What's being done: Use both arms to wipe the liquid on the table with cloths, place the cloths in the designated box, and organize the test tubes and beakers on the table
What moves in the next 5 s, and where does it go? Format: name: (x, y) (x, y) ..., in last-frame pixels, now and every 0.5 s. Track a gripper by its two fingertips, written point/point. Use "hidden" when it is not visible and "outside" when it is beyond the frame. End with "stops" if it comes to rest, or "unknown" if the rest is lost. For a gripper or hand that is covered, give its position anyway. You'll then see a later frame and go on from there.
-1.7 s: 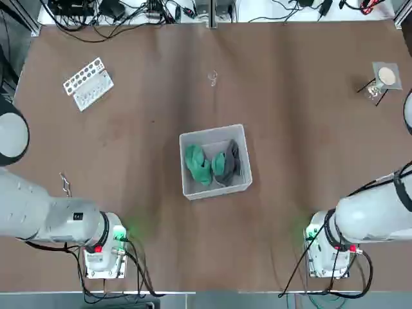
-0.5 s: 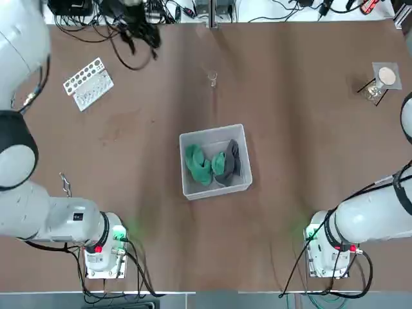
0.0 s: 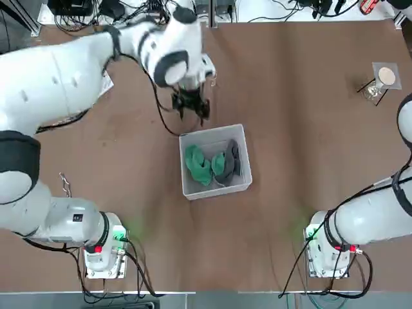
green cloth: (198, 165) (198, 166) (198, 166) (196, 157) (193, 134) (190, 111) (168, 95) (154, 110) (158, 116) (143, 123) (120, 133)
left gripper: (182, 120)/(202, 125) (185, 137)/(204, 143) (188, 154)/(205, 161) (190, 154)/(204, 160) (189, 127)/(199, 131) (189, 100)/(194, 102) (164, 84)/(169, 84) (149, 97)/(154, 97) (154, 111)/(160, 110) (138, 120)/(143, 119) (115, 130)/(120, 129)
right gripper: (314, 17)/(337, 14) (311, 24)/(333, 19) (308, 31)/(330, 25) (302, 36)/(324, 30) (291, 40)/(313, 34) (281, 44)/(302, 37) (239, 94)/(258, 90) (216, 139)/(233, 139) (219, 146)/(236, 146) (217, 153)/(235, 153) (216, 161)/(233, 161)

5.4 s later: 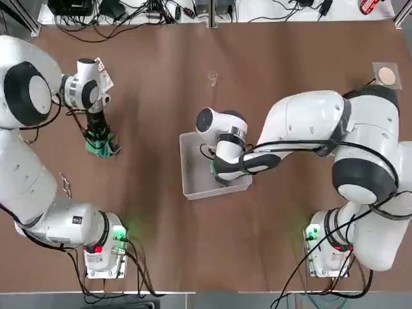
green cloth: (102, 145) (109, 141) (150, 108) (153, 108) (141, 113) (129, 118) (117, 123) (157, 130) (183, 147) (191, 153) (195, 157)
grey and green cloth: (227, 164) (227, 164) (227, 164) (227, 164) (236, 143) (246, 123) (256, 103) (287, 81) (304, 102) (310, 119) (315, 131)
left gripper: (97, 142)/(102, 140) (105, 135)/(110, 133) (147, 100)/(152, 99) (148, 104)/(153, 102) (136, 106)/(141, 105) (124, 108)/(129, 107) (112, 110)/(117, 109) (153, 118)/(158, 118) (181, 136)/(186, 136) (186, 141)/(196, 141) (186, 142)/(204, 143)
right gripper: (216, 162)/(233, 162) (217, 165)/(231, 165) (221, 165)/(227, 165) (223, 162)/(228, 162) (233, 138)/(238, 138) (243, 114)/(248, 114) (253, 89)/(258, 89) (282, 68)/(287, 68) (299, 90)/(304, 91) (305, 108)/(310, 109) (309, 123)/(314, 124)

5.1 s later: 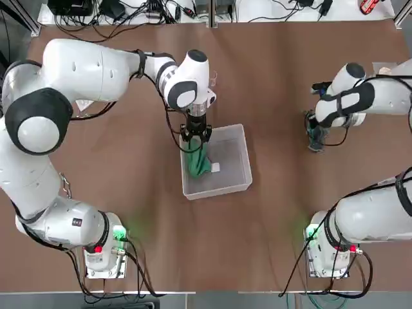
grey and green cloth: (315, 134) (299, 138) (287, 140) (303, 136) (312, 131) (293, 133) (282, 128) (269, 114) (230, 131) (212, 162) (210, 168)
clear glass test tube: (208, 75) (208, 75) (208, 75) (208, 75) (208, 75) (208, 75) (208, 75) (208, 74) (208, 74) (207, 71) (199, 59)
left gripper: (186, 142)/(205, 143) (187, 118)/(207, 117) (184, 78)/(203, 71) (181, 59)/(199, 49) (189, 63)/(204, 53) (195, 71)/(208, 64) (198, 72)/(208, 67) (199, 69)/(206, 66) (200, 67)/(206, 65) (201, 64)/(206, 62) (193, 53)/(198, 51)
right gripper: (310, 126)/(315, 127) (294, 129)/(298, 131) (282, 130)/(287, 131) (299, 124)/(304, 126) (308, 121)/(312, 122) (288, 122)/(293, 124) (277, 117)/(281, 119) (263, 101)/(268, 103) (224, 116)/(229, 117) (207, 131)/(224, 136) (209, 98)/(228, 102)

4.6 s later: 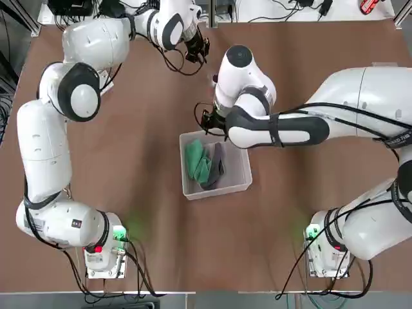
clear glass test tube: (207, 71) (197, 57) (167, 43) (118, 34) (78, 37) (65, 53) (68, 61) (69, 63) (72, 70) (76, 74) (77, 76)
left gripper: (201, 64)/(206, 62) (191, 50)/(196, 48) (160, 36)/(165, 34) (111, 26)/(116, 24) (71, 30)/(77, 28) (58, 48)/(64, 45) (60, 55)/(65, 53) (61, 58)/(66, 55) (57, 60)/(68, 54) (51, 46)/(66, 41) (45, 27)/(61, 26)
right gripper: (205, 133)/(225, 138) (210, 89)/(229, 93) (223, 61)/(239, 61) (233, 50)/(248, 48) (234, 52)/(245, 49) (234, 60)/(237, 52) (231, 71)/(230, 56) (226, 80)/(224, 63) (220, 85)/(220, 67) (216, 88)/(217, 69) (213, 90)/(214, 71)

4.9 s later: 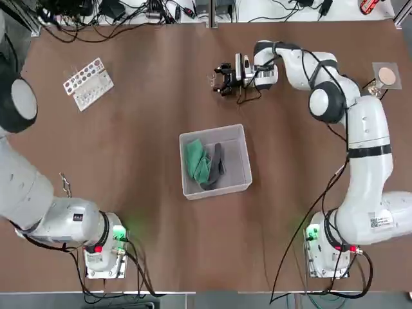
small glass beaker: (212, 79) (212, 79) (212, 79) (212, 79) (213, 75) (219, 63) (238, 46) (271, 32) (305, 28) (336, 33) (363, 43)
right gripper: (214, 89)/(214, 71) (209, 91)/(210, 74) (209, 89)/(210, 76) (209, 86)/(210, 78) (210, 82)/(211, 74) (216, 70)/(217, 62) (235, 53)/(237, 45) (268, 39)/(269, 30) (302, 35)/(303, 26) (332, 41)/(333, 32) (358, 50)/(358, 42)

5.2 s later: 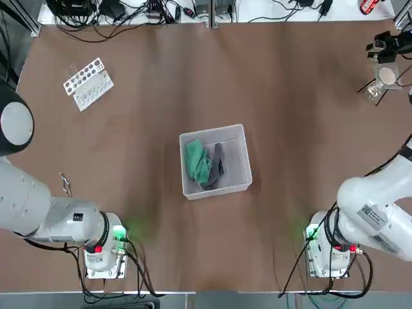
small glass beaker: (372, 48) (388, 54) (385, 64) (390, 64) (390, 67) (390, 68) (391, 68) (391, 68) (391, 68) (391, 68) hidden
right gripper: (368, 55)/(367, 48) (382, 62)/(382, 54) (380, 71)/(380, 63) (385, 71)/(385, 63) (384, 73)/(385, 63) (387, 76)/(389, 61) (391, 77)/(393, 60) (393, 72)/(395, 55) (387, 53)/(386, 36) (360, 30)/(357, 17) (311, 18)/(312, 11)

